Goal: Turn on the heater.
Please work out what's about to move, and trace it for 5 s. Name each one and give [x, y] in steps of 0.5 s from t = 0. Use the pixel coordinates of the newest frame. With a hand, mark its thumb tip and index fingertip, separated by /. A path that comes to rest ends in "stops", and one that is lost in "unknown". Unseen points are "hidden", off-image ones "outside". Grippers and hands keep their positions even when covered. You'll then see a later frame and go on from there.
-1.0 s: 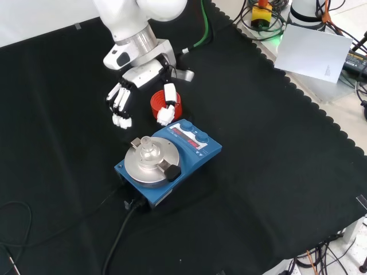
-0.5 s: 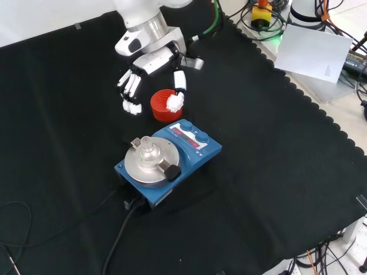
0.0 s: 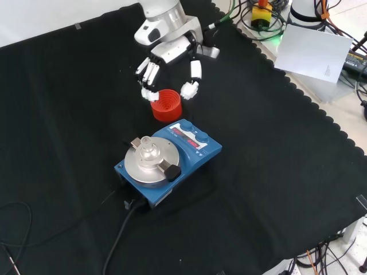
white five-fingered robot hand: [186, 96]/[154, 99] [199, 88]/[169, 92] [208, 86]/[175, 94] [213, 87]/[177, 99] [215, 88]/[183, 103] [215, 89]/[187, 107] [217, 92]/[192, 113] [222, 96]/[198, 120] [224, 100]/[202, 126] [224, 104]/[202, 130] [224, 107]/[202, 133]

